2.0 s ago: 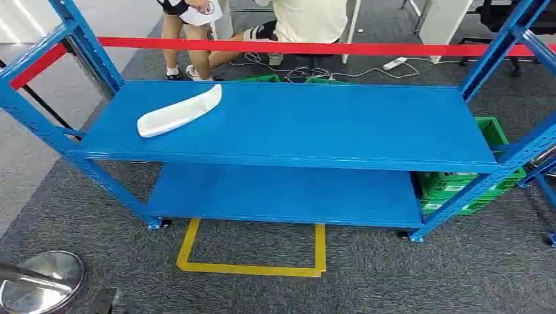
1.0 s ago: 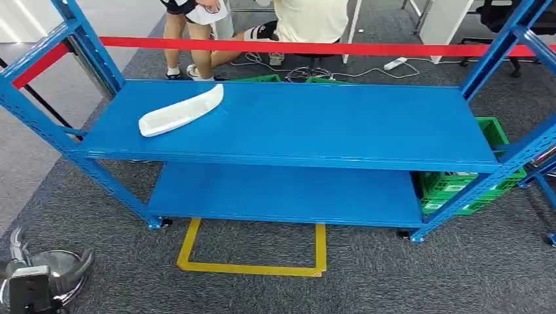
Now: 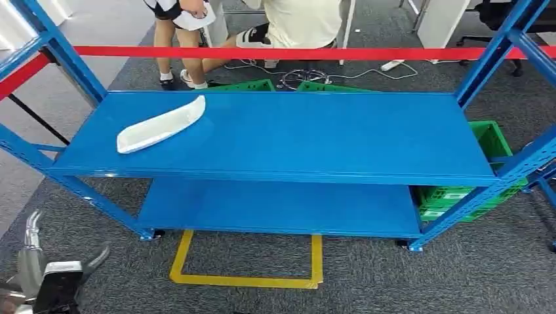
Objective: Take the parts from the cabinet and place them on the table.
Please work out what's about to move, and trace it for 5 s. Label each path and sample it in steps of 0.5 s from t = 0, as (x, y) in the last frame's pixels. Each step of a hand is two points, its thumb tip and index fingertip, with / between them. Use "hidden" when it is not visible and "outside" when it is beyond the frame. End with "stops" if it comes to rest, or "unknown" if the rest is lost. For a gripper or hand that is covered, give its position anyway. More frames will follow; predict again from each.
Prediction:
white curved plastic cover: (162, 127) (170, 141) (170, 159) (178, 171) (169, 182) (168, 178) (168, 175) (167, 172) (170, 170) (171, 171) (169, 163)
left robot hand: (108, 247)/(40, 212) (119, 242)/(56, 204) (128, 236)/(72, 200) (133, 231)/(84, 187) (146, 230)/(121, 173) (163, 210)/(154, 174) (168, 205)/(167, 178) (174, 200)/(179, 183) (170, 196)/(170, 184) (173, 202)/(170, 188) (171, 204)/(165, 187)
standing person's hand: (207, 11)/(202, 18) (214, 12)/(209, 19) (219, 23)/(214, 31) (228, 24)/(222, 32) (229, 27)/(224, 34) (237, 28)/(231, 36) (238, 26)/(233, 33) (240, 23)/(235, 30) (202, 42)/(196, 50) (237, 29)/(232, 37) (222, 36)/(215, 44)

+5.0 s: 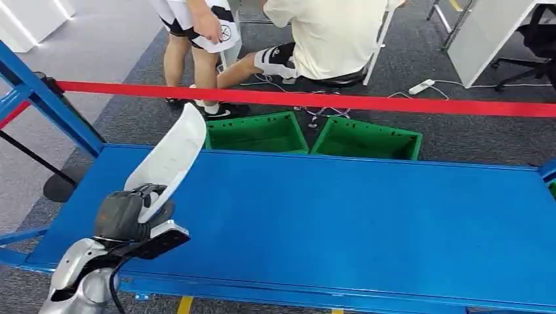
white curved plastic cover: (169, 163) (175, 167) (169, 170) (171, 168) (174, 166) (179, 165) (189, 164) (213, 164) (222, 170) (233, 172) (232, 172)
left robot hand: (171, 204)/(165, 187) (179, 213)/(173, 197) (172, 217)/(166, 200) (176, 217)/(167, 201) (179, 217)/(169, 202) (184, 218)/(172, 202) (192, 218)/(181, 201) (211, 215)/(200, 198) (217, 218)/(206, 200) (224, 219)/(211, 200) (223, 219)/(209, 200)
standing person's hand: (222, 36)/(215, 44) (221, 39)/(215, 47) (228, 23)/(223, 31) (185, 18)/(180, 26) (142, 13)/(136, 20) (93, 9)/(86, 16) (22, 12)/(15, 19) outside outside outside outside

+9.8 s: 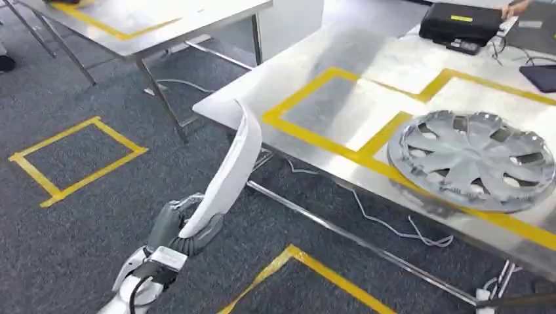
white curved plastic cover: (228, 171) (222, 168) (237, 171) (240, 173) (244, 176) (252, 172) (261, 168) (265, 168) (265, 171) (245, 168) (227, 155)
left robot hand: (220, 215)/(204, 196) (214, 213)/(197, 195) (227, 216)/(212, 198) (230, 217)/(217, 199) (232, 218)/(221, 200) (240, 211)/(236, 194) (249, 202)/(252, 186) (243, 199)/(242, 174) (227, 202)/(214, 159) (159, 206)/(140, 157) (78, 219)/(52, 177)
blue-shirted person's hand: (511, 16)/(504, 17) (492, 26)/(485, 22) (459, 55)/(452, 52) (428, 45)/(421, 43) (397, 35)/(390, 33) (392, 34)/(385, 32) (392, 34)/(385, 33) (393, 35)/(386, 33) (393, 35)/(386, 33) (375, 29)/(368, 29) (357, 23)/(350, 23)

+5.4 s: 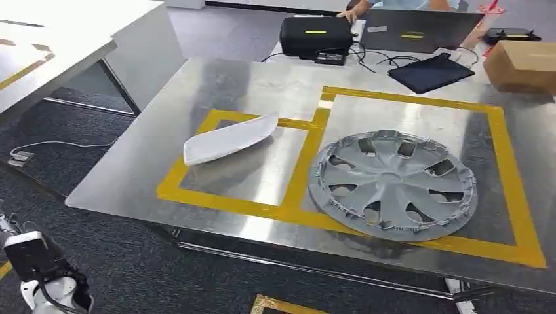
white curved plastic cover: (230, 140) (234, 122) (260, 104) (321, 92) (390, 93) (458, 106) (528, 128) hidden hidden hidden hidden
left robot hand: (39, 236)/(2, 208) (68, 273)/(38, 256) (104, 300)/(87, 288) (133, 303)/(124, 293) (151, 303)/(150, 293) (158, 304)/(162, 295) (164, 261)/(169, 250) (166, 231)/(171, 220) (161, 233)/(166, 220) (156, 234)/(162, 220) (153, 233)/(158, 219)
blue-shirted person's hand: (355, 22)/(348, 22) (354, 17)/(348, 17) (382, 14)/(376, 14) (452, 16)/(446, 15) outside outside outside outside outside outside outside

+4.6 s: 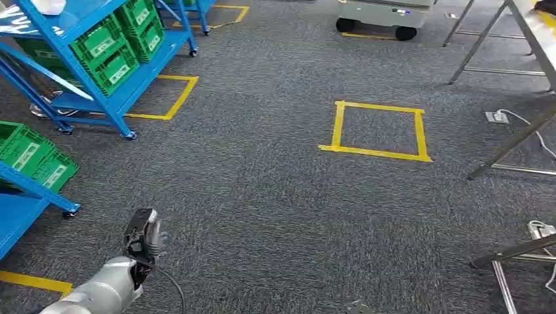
left robot hand: (155, 234)/(161, 220) (152, 232)/(157, 219) (148, 236)/(153, 222) (148, 236)/(153, 222) (142, 239)/(149, 225) (143, 236)/(149, 222) (140, 237)/(146, 222) (142, 236)/(148, 222) stops

